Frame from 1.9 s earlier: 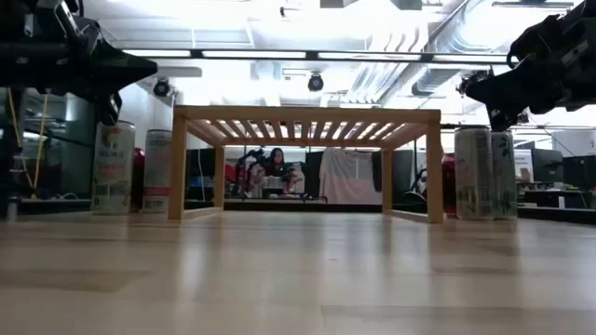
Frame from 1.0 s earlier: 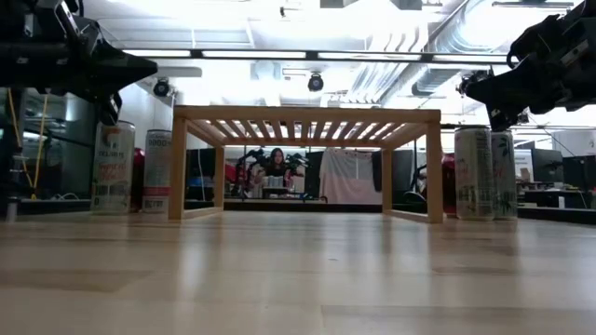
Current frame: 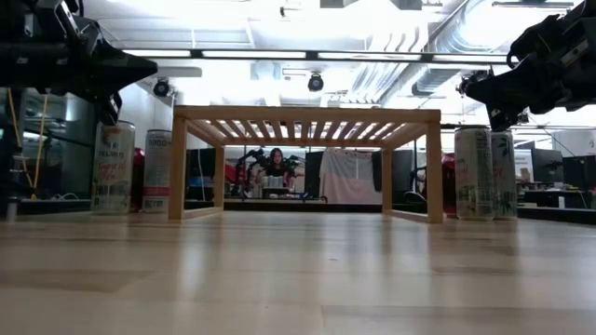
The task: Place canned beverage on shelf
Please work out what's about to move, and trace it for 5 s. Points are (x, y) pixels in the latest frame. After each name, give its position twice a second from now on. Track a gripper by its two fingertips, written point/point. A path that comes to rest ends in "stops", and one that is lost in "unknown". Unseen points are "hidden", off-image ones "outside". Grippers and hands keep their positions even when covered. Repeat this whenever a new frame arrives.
robot's left gripper: (158, 70)/(158, 70) (158, 70)/(158, 70) (158, 70)/(158, 70) (158, 70)/(158, 70) (157, 35)/(156, 35) (182, 12)/outside (187, 18)/outside (185, 11)/outside (187, 3)/outside (186, 7)/outside (128, 70)/(150, 63)
robot's right gripper: (466, 93)/(466, 93) (466, 93)/(466, 93) (466, 93)/(466, 93) (466, 93)/(466, 93) (466, 93)/(466, 93) (466, 93)/(466, 93) (466, 93)/(466, 93) outside outside outside (412, 20)/(429, 34)

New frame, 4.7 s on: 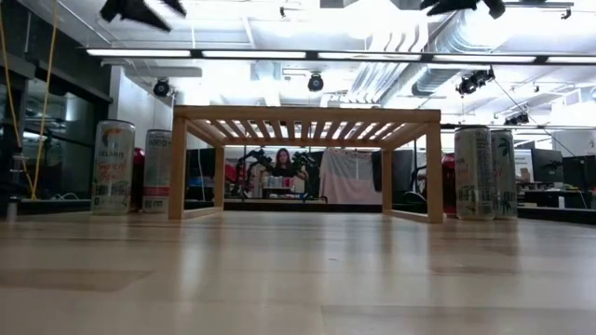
white and orange Celsius can: (113, 167) (113, 167) (113, 167) (113, 167) (113, 167) (113, 167) (112, 167) (132, 116) (178, 45) (221, 65) (226, 87)
robot's left gripper: (171, 32)/(186, 18) (113, 77)/(140, 72) (102, 91)/(135, 93) (99, 107)/(135, 108) (106, 115)/(140, 117) (101, 134)/(137, 133) (100, 148)/(136, 147) (103, 121)/(128, 119) (171, 23)/(188, 9) (226, 57)/(239, 52) (223, 83)/(236, 77)
robot's right gripper: (420, 11)/(425, 16) (409, 21)/(428, 36) stops

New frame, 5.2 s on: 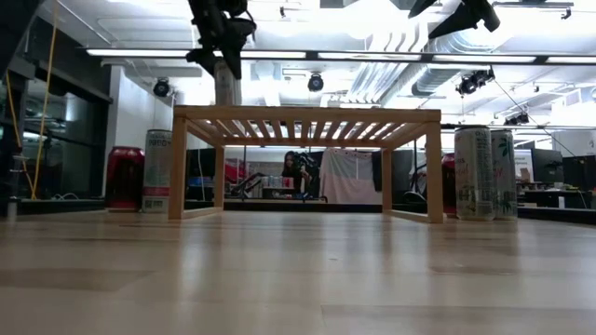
robot's left gripper: (223, 85)/(237, 79) (220, 85)/(239, 78) (225, 64)/(244, 55) (216, 1)/outside outside outside outside stops
robot's right gripper: (408, 21)/(427, 38) (408, 21)/(427, 38) (408, 21)/(427, 38) (408, 21)/(427, 37) (406, 20)/(425, 37) (403, 17)/(419, 35) (436, 71)/(463, 83) (450, 115)/(482, 116) (458, 123)/(491, 120) (453, 131)/(486, 128) (454, 141)/(487, 135)

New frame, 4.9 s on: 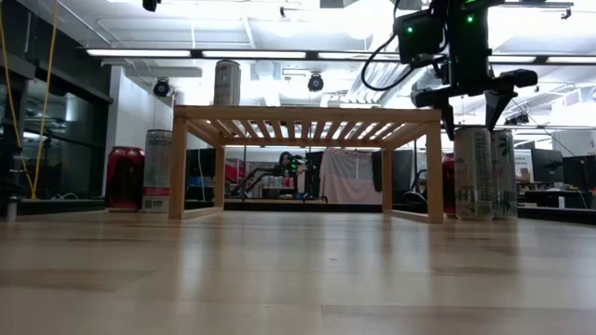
slim white can with yellow-green print: (474, 173) (474, 173) (475, 173) (475, 173) (467, 158) (428, 108) (359, 38) (300, 21) (280, 16) (273, 12) (260, 10)
robot's left gripper: outside outside outside outside outside outside outside (244, 16)/outside (279, 40)/(279, 4) (284, 36)/(283, 6) (271, 43)/(271, 20)
robot's right gripper: (454, 140)/(487, 134) (456, 142)/(489, 136) (456, 144)/(490, 138) (455, 144)/(489, 139) (452, 137)/(482, 133) (432, 77)/(457, 75) (367, 0)/(384, 13) outside/(318, 6) outside outside outside

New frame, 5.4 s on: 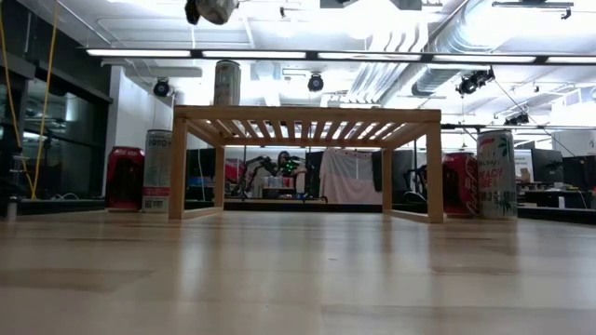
slim white can with yellow-green print: (219, 1) (214, 20) (216, 49) (215, 60) (215, 71) (214, 82) stops
robot's left gripper: (240, 4)/outside (225, 51)/(230, 36) (228, 70)/(235, 56) (225, 91)/(234, 81) (227, 99)/(238, 90) (223, 101)/(238, 91) (224, 90)/(239, 78) (219, 69)/(233, 55) (212, 50)/(224, 34) (202, 2)/outside outside

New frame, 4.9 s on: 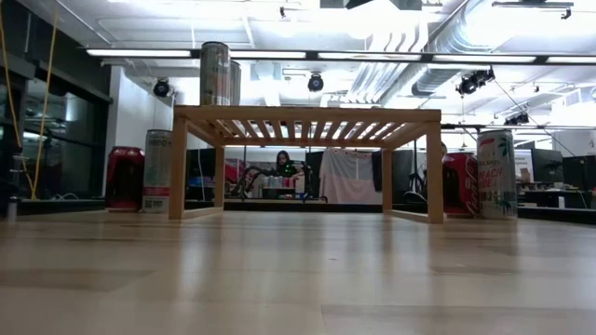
robot's left gripper: outside outside (136, 2)/(136, 2) (170, 12)/(170, 12) (197, 69)/(197, 69) (212, 78)/(212, 78) (215, 94)/(215, 94) (219, 98)/(219, 98) (220, 91)/(220, 91) (198, 84)/(198, 84) (202, 109)/(202, 109)
robot's right gripper: outside/(347, 8) outside/(352, 13) (332, 4)/(355, 22) (327, 22)/(349, 38) (358, 44)/(372, 52) (362, 50)/(374, 56) (357, 48)/(371, 55) stops

